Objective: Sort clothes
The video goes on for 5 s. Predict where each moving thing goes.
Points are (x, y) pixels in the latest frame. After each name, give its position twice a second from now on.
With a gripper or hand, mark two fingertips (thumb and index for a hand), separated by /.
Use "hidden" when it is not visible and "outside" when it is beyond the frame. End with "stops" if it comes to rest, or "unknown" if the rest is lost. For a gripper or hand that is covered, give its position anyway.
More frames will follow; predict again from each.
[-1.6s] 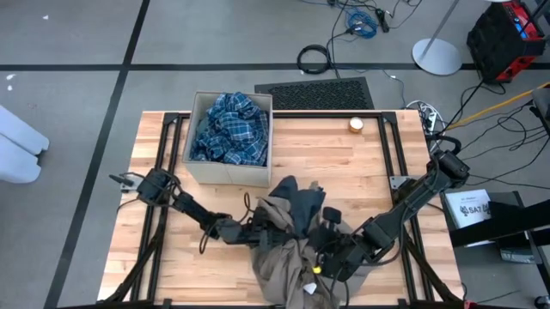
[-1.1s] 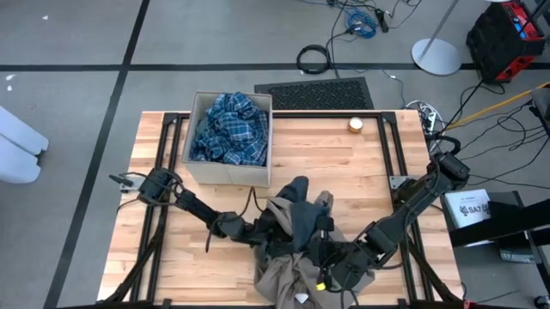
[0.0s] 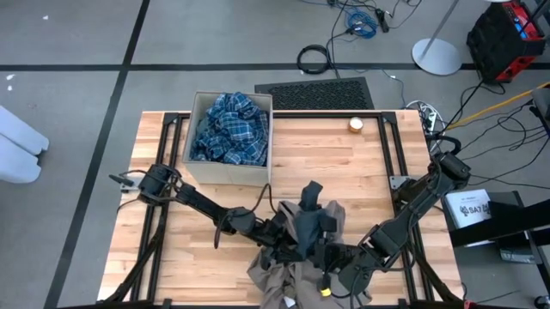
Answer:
grey garment: (302, 262) (304, 261) (305, 259) (306, 259) (309, 257) (310, 257) (311, 257) (311, 257) (307, 249) (281, 214) (256, 178)
dark blue garment: (309, 218) (304, 213) (298, 207) (293, 206) (298, 210) (298, 209) (299, 208) (303, 204) (302, 201) (296, 199) (290, 198)
robot's left gripper: (309, 260)/(302, 270) (307, 264)/(303, 270) (303, 271)/(301, 274) (307, 258)/(307, 259) (309, 256)/(306, 259) (311, 255)/(303, 264) (323, 258)/(316, 269) (320, 264)/(319, 264) (320, 253)/(320, 253) (274, 179)/(273, 179) (227, 127)/(227, 127)
robot's right gripper: (292, 241)/(292, 240) (296, 246)/(296, 239) (305, 236)/(305, 231) (304, 244)/(305, 237) (303, 247)/(303, 246) (304, 245)/(304, 245) (297, 251)/(297, 251) (304, 250)/(304, 243) (352, 266)/(349, 257) (369, 272)/(367, 263) (359, 244)/(359, 236)

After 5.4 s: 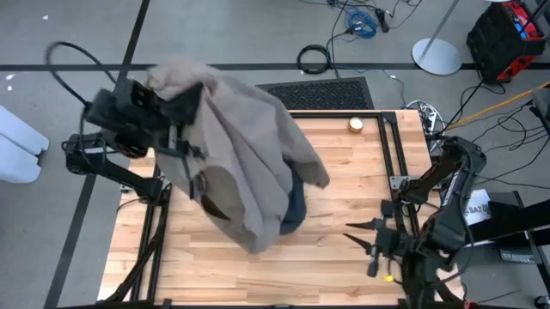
grey garment: (235, 150) (225, 111) (215, 71) (214, 60) (228, 94) (241, 124) (252, 143) (263, 162) (270, 174) stops
dark blue garment: (285, 197) (262, 170) (239, 143) (225, 130) (225, 136) (227, 142) (235, 143) (244, 144) (250, 144) (251, 142) (246, 138)
light grey fabric bin: hidden hidden hidden (229, 140) (229, 140) (231, 143) (241, 156) (252, 170) (258, 179) stops
robot's left gripper: (202, 82)/(202, 82) outside outside outside (232, 21)/(232, 21) (251, 108)/(251, 108) (254, 159)/(254, 159) (266, 196)/(266, 196) (279, 204)/(279, 206) (273, 186)/(272, 195) (282, 176)/(279, 186)
robot's right gripper: (345, 232)/(347, 224) (307, 213)/(308, 205) (298, 169)/(300, 162) (308, 146)/(310, 139) (322, 131)/(324, 124) (319, 130)/(321, 123) (322, 126)/(324, 120) (321, 125)/(324, 119) (322, 124)/(324, 117) (318, 126)/(320, 120) (289, 132)/(291, 127)

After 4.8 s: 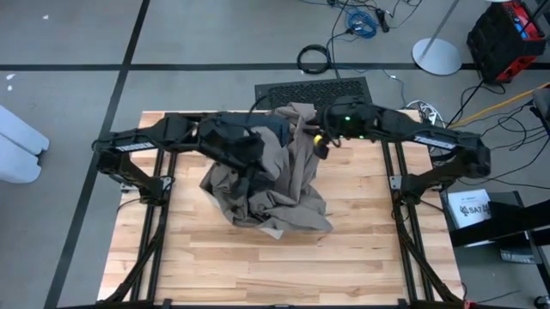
grey garment: (270, 175) (266, 175) (267, 180) (281, 174) (282, 174) (281, 175) (281, 174) (281, 174) (281, 173) (279, 169) (278, 167)
dark blue garment: (250, 139) (239, 136) (245, 137) (264, 130) (271, 128) stops
light grey fabric bin: (259, 179) (259, 179) (259, 180) (272, 169) (277, 167) stops
robot's left gripper: (275, 176)/(273, 186) (264, 168)/(262, 177) (261, 170)/(259, 178) (262, 173)/(261, 181) (268, 169)/(267, 178) (309, 179)/(306, 187) (299, 181)/(298, 184) (291, 188)/(288, 191) (290, 135)/(290, 139) (295, 136)/(296, 139) (298, 163)/(299, 166)
robot's right gripper: (304, 129)/(306, 124) (269, 155)/(269, 149) (269, 185)/(269, 180) (286, 173)/(287, 168) (295, 164)/(295, 158) (308, 164)/(307, 158) (338, 175)/(336, 169) (340, 209)/(339, 204) (327, 228)/(325, 222) (313, 220)/(312, 213) (304, 178)/(305, 171)

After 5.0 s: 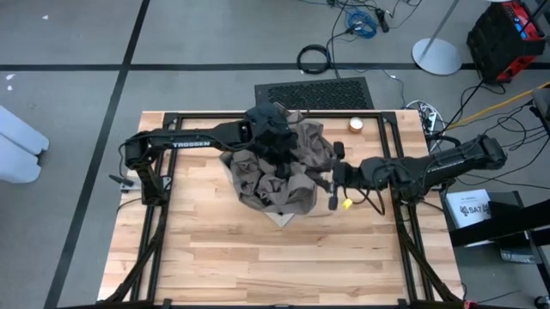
grey garment: (278, 167) (277, 165) (275, 163) (273, 162) (274, 161) (276, 160) (278, 160) (278, 161) (280, 163) (287, 167) (295, 170)
dark blue garment: (269, 128) (269, 128) (272, 136) (272, 139) (274, 140) (275, 141) (275, 141) (275, 141) (275, 141) (281, 148) (288, 155)
light grey fabric bin: (278, 167) (278, 167) (278, 167) (278, 167) (279, 167) (280, 167) (280, 167) (280, 167) (280, 167) (286, 168) (292, 170)
human hand on the right: outside outside outside outside outside outside outside (72, 43)/(70, 54) (100, 20)/(92, 27) outside outside
robot's left gripper: (298, 163)/(299, 166) (298, 156)/(297, 163) (274, 107)/(278, 116) (257, 128)/(259, 137) (274, 167)/(273, 175) (266, 158)/(267, 166) (264, 159)/(265, 167) (270, 164)/(270, 172) (257, 150)/(258, 159) (258, 167)/(257, 177) (267, 184)/(264, 193)
robot's right gripper: (304, 178)/(305, 171) (303, 169)/(304, 162) (302, 152)/(304, 145) (277, 145)/(279, 140) (284, 153)/(285, 148) (288, 156)/(289, 150) (301, 142)/(302, 135) (291, 122)/(293, 116) (266, 125)/(268, 120) (276, 153)/(277, 148) (287, 151)/(288, 147)

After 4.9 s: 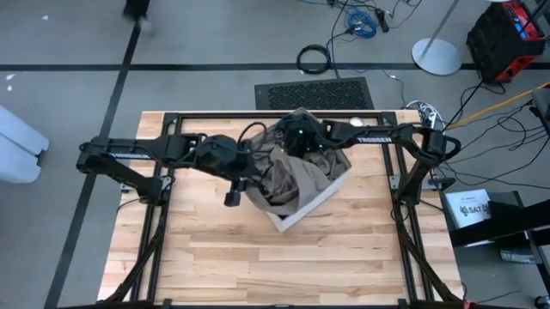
grey garment: (295, 170) (295, 169) (296, 167) (297, 169) (297, 170) (297, 170) (297, 170) (295, 170) (292, 169) (291, 165) (293, 159)
dark blue garment: (288, 154) (288, 159) (288, 164) (285, 167) (284, 168) (284, 168) (284, 168) (284, 168) (284, 168) (285, 164) (287, 157)
robot's left gripper: (265, 177)/(263, 186) (274, 215)/(269, 223) (281, 196)/(278, 205) (273, 164)/(272, 173) (268, 164)/(268, 172) (268, 168)/(267, 176) (267, 178)/(265, 186) (271, 180)/(268, 187) (267, 176)/(264, 184) (265, 162)/(263, 171) (265, 159)/(264, 168)
robot's right gripper: (286, 152)/(288, 147) (287, 151)/(288, 147) (286, 151)/(288, 147) (279, 156)/(280, 151) (288, 138)/(290, 133) (307, 120)/(310, 114) (294, 147)/(295, 141) (286, 166)/(286, 159) (293, 176)/(294, 170) (303, 168)/(304, 163) (295, 156)/(296, 151)

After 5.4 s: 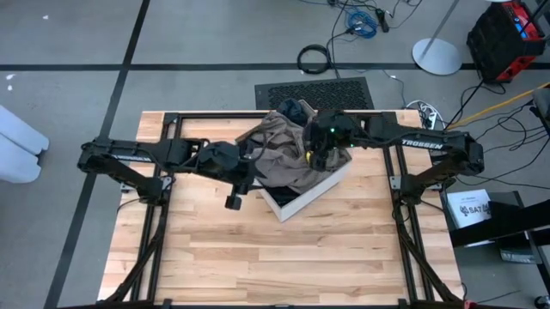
grey garment: (294, 154) (294, 154) (294, 154) (294, 154) (292, 154) (290, 154) (290, 154) (290, 154) (290, 153) (287, 151) (284, 149)
robot's left gripper: (267, 179)/(264, 188) (261, 169)/(260, 179) (277, 161)/(276, 170) (280, 156)/(278, 165) (268, 176)/(265, 186) (277, 199)/(274, 209) (279, 212)/(276, 221) (274, 227)/(271, 236) (260, 210)/(260, 210) (259, 185)/(259, 185) (247, 165)/(247, 165)
robot's right gripper: (300, 147)/(301, 142) (310, 144)/(311, 138) (307, 134)/(309, 127) (292, 156)/(291, 149) (300, 151)/(300, 145) (298, 148)/(298, 142) (308, 126)/(309, 119) (353, 124)/(353, 124) (354, 141)/(354, 141) (345, 157)/(345, 157) (327, 170)/(327, 170)

